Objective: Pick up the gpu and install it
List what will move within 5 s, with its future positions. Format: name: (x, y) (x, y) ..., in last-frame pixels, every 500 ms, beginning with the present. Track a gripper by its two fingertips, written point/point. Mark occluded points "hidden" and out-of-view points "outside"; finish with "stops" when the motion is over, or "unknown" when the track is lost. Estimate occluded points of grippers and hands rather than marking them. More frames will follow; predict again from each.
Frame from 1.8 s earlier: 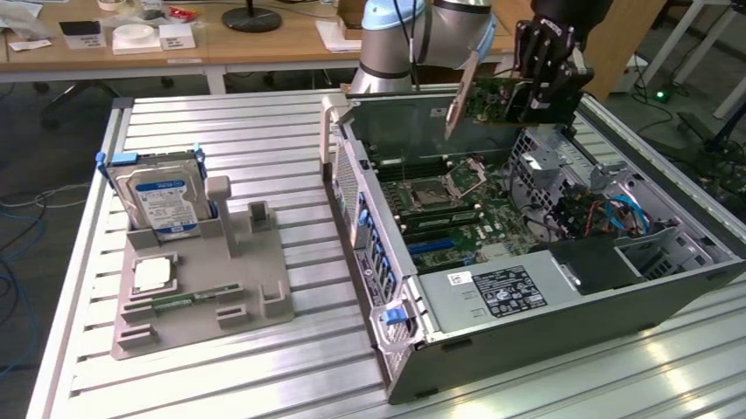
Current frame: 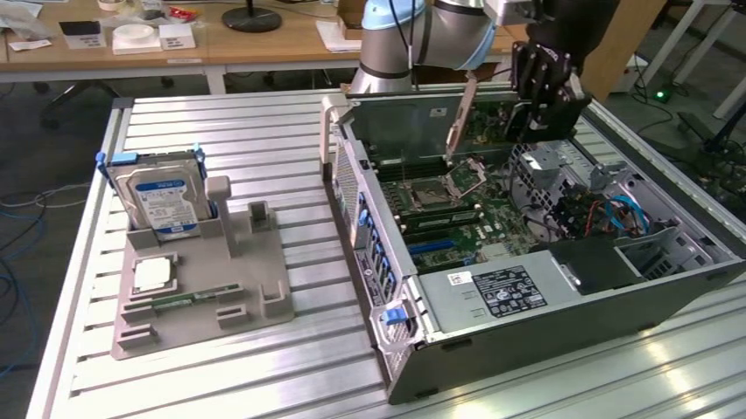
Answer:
graphics card with metal bracket: (512, 119) (508, 125) (505, 131) (501, 136) (497, 139) (493, 142) (488, 146) (482, 150) (477, 155) (473, 161) (468, 165)
gripper: (519, 131)/(525, 140) (516, 137)/(523, 146) (514, 142)/(521, 151) (509, 146)/(516, 155) (505, 148)/(511, 157) (498, 153)/(504, 162) (497, 155)/(503, 164) (490, 161)/(495, 170) (482, 166)/(488, 175) (482, 171)/(487, 180) (475, 174)/(480, 184)

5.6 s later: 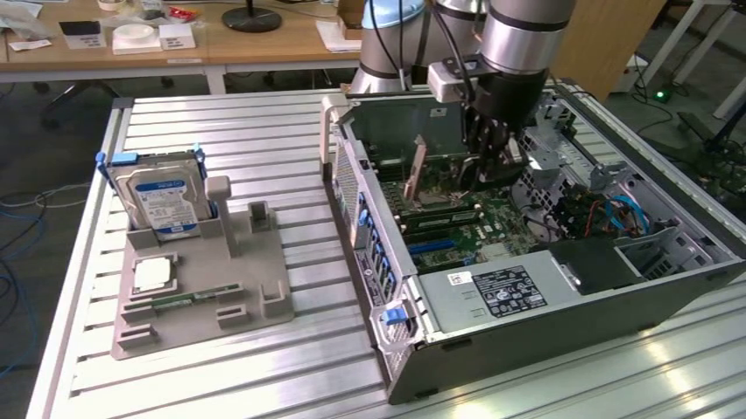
graphics card with metal bracket: (463, 170) (460, 175) (456, 181) (452, 187) (449, 193) (446, 198) (444, 203) (442, 207) (441, 212) stops
gripper: (471, 180)/(477, 190) (472, 185)/(478, 195) (466, 190)/(471, 200) (463, 195)/(468, 205) (458, 200)/(463, 210) (456, 205)/(461, 214) (452, 209)/(457, 218) (452, 214)/(457, 223) (449, 217)/(454, 227) stops

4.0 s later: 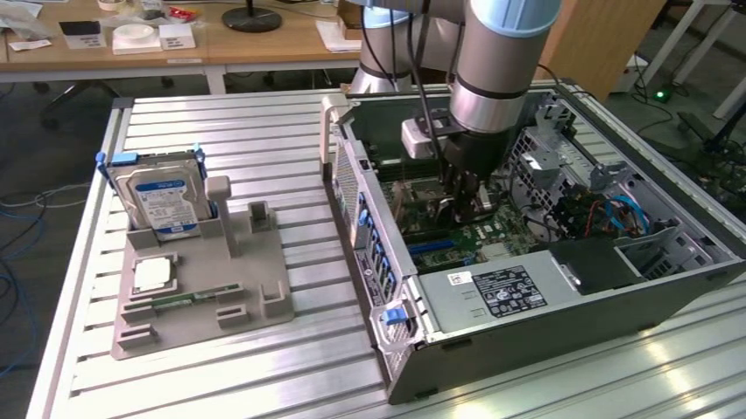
graphics card with metal bracket: (441, 212) (440, 214) (439, 216) (438, 218) (437, 221) (436, 222) (436, 223) stops
gripper: (449, 217)/(454, 227) (448, 222)/(453, 231) (447, 223)/(452, 232) (445, 223)/(449, 233) (444, 226)/(449, 236) (442, 229)/(446, 239) (440, 230)/(445, 240) (439, 231)/(444, 240) stops

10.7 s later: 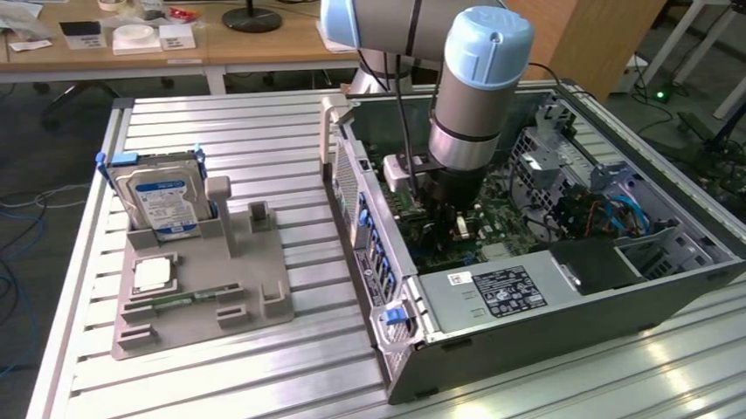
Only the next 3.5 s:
gripper: (431, 240)/(436, 253) (431, 236)/(439, 253) (434, 229)/(442, 246) (438, 222)/(446, 239) (441, 214)/(449, 231) (443, 209)/(452, 227) (446, 215)/(449, 221) (447, 218)/(447, 218)

